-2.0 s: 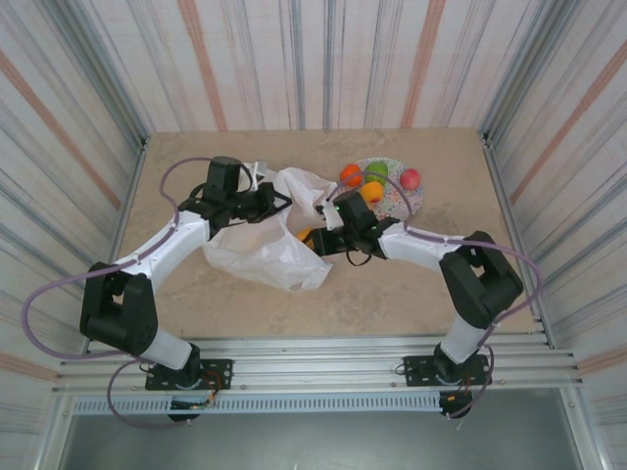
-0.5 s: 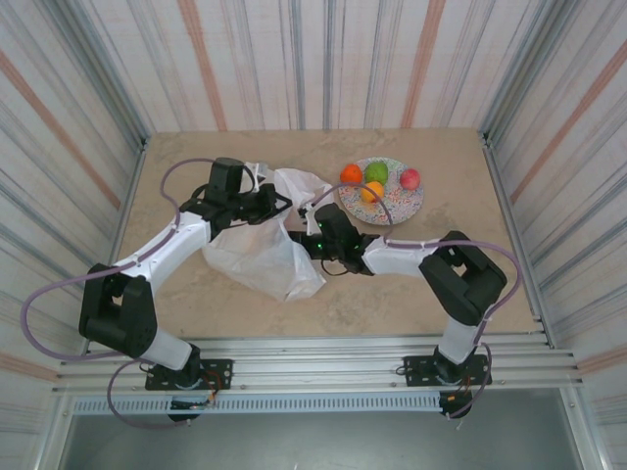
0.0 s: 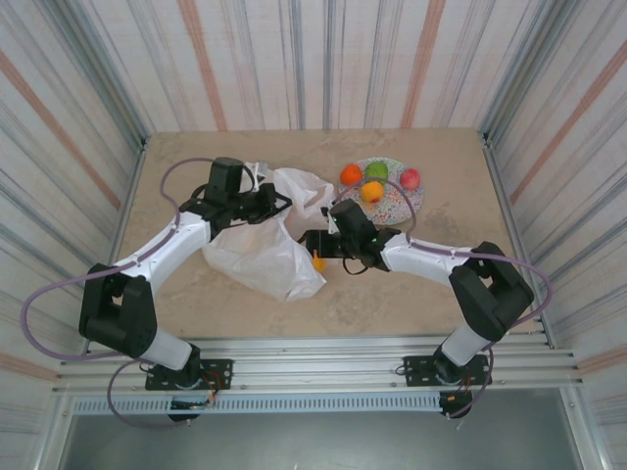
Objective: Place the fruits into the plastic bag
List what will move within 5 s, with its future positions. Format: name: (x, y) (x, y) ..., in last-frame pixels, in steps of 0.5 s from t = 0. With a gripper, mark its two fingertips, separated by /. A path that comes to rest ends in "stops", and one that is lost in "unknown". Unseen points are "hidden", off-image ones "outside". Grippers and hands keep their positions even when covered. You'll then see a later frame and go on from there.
yellow-orange fruit: (313, 261) (312, 260) hidden (245, 240) (233, 238) stops
robot's right gripper: (298, 246)/(324, 245) (306, 263)/(333, 261) (294, 270)/(314, 268) (270, 256)/(287, 255) (263, 261)/(286, 262) (296, 244)/(323, 246) (323, 224)/(352, 228) (351, 205)/(382, 208) (401, 193)/(433, 202) (417, 190)/(448, 202) (410, 182)/(438, 189)

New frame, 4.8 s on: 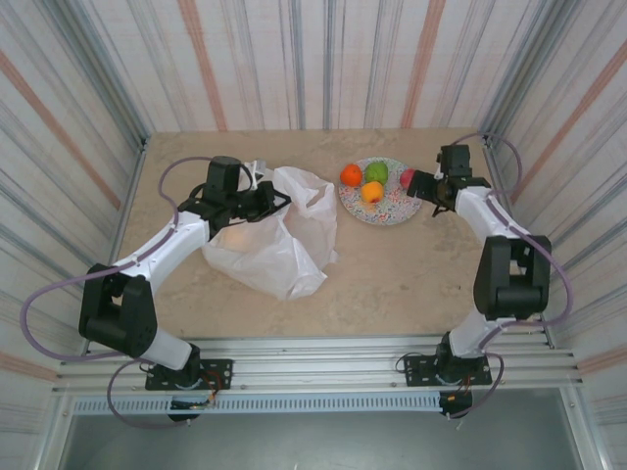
pinkish red apple: (409, 179) (409, 179) (409, 179) (398, 187) (372, 208) (310, 245) hidden hidden hidden hidden hidden
robot's right gripper: (411, 186)/(442, 196) (403, 182)/(430, 187) (402, 180)/(423, 183) (399, 178)/(417, 180) (377, 200)/(395, 201) (303, 252)/(317, 249) (271, 249)/(286, 248) (258, 250)/(277, 249) (263, 249)/(286, 249) (276, 246)/(299, 247) (296, 251)/(321, 249)

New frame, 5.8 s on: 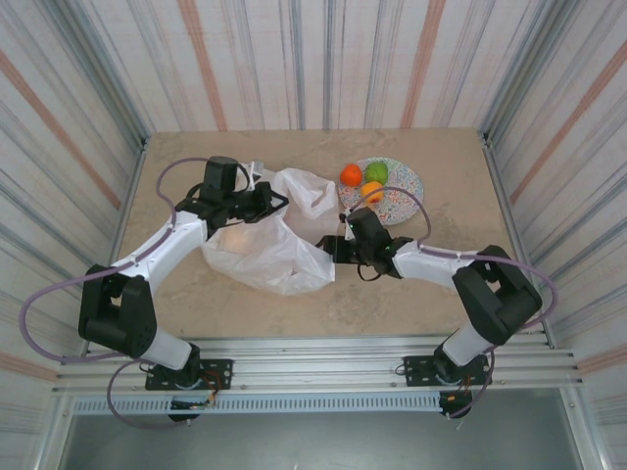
white plastic bag: (273, 232) (274, 232) (274, 232) (274, 232) (280, 224) (285, 219) (289, 224) (292, 226) stops
robot's left gripper: (287, 202)/(287, 202) (287, 203)/(287, 203) (287, 203)/(287, 203) (287, 203)/(287, 203) (272, 194)/(272, 194) (245, 168)/(245, 168) (278, 191)/(278, 191) stops
robot's right gripper: (316, 249)/(341, 250) (320, 233)/(343, 237) (327, 242)/(340, 244) (327, 240)/(327, 240) (323, 218)/(323, 218) (318, 210)/(318, 210) (324, 225)/(335, 227) (333, 243)/(358, 238) (324, 257)/(346, 246) (370, 203)/(398, 207) (362, 187)/(390, 192)

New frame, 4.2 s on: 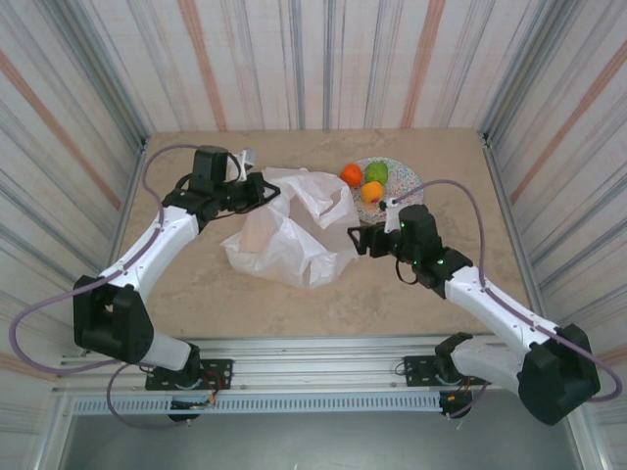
yellow-orange peach: (371, 192) (371, 192) (371, 192) (371, 192) (379, 204) (332, 243) (324, 254) (315, 266) (312, 270) hidden hidden
robot's right gripper: (349, 232)/(375, 226) (370, 192)/(397, 198) (361, 189)/(389, 193) (363, 193)/(381, 195) (371, 207)/(389, 209) (323, 247)/(339, 244) (282, 238)/(298, 236) (279, 232)/(302, 230) (296, 230)/(322, 229) (344, 206)/(373, 209) (373, 173)/(402, 181)

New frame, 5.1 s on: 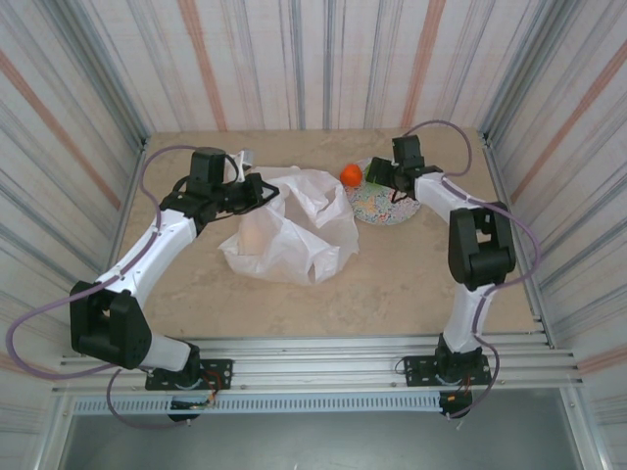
green fruit: (376, 173) (376, 173) (378, 176) (359, 216) hidden hidden hidden hidden hidden hidden hidden
robot's right gripper: (371, 171)/(400, 179) (368, 167)/(394, 175) (370, 173)/(390, 179) (359, 209)/(378, 213) (311, 243)/(328, 242) (274, 229)/(292, 229) (282, 221)/(306, 222) (306, 217)/(330, 218) (350, 203)/(376, 205) (361, 171)/(386, 182) (346, 170)/(372, 180)

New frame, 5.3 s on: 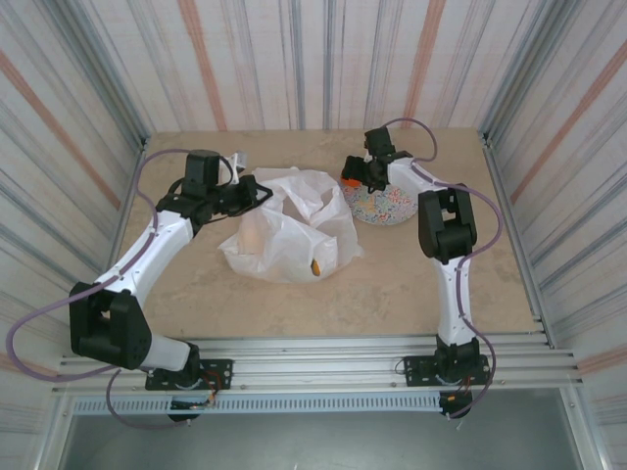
yellow-orange peach: (316, 269) (316, 269) (316, 269) (316, 269) (316, 270) hidden hidden hidden (331, 236) stops
orange tangerine: (351, 175) (363, 183) (374, 191) (353, 217) (313, 225) hidden hidden hidden hidden hidden hidden
robot's right gripper: (343, 174)/(367, 181) (343, 171)/(361, 177) (366, 178)/(382, 184) (341, 221)/(357, 225) (289, 224)/(304, 226) (278, 239)/(296, 243) (289, 231)/(311, 235) (314, 216)/(338, 221) (342, 215)/(368, 216) (330, 224)/(352, 209) (312, 219)/(332, 200)

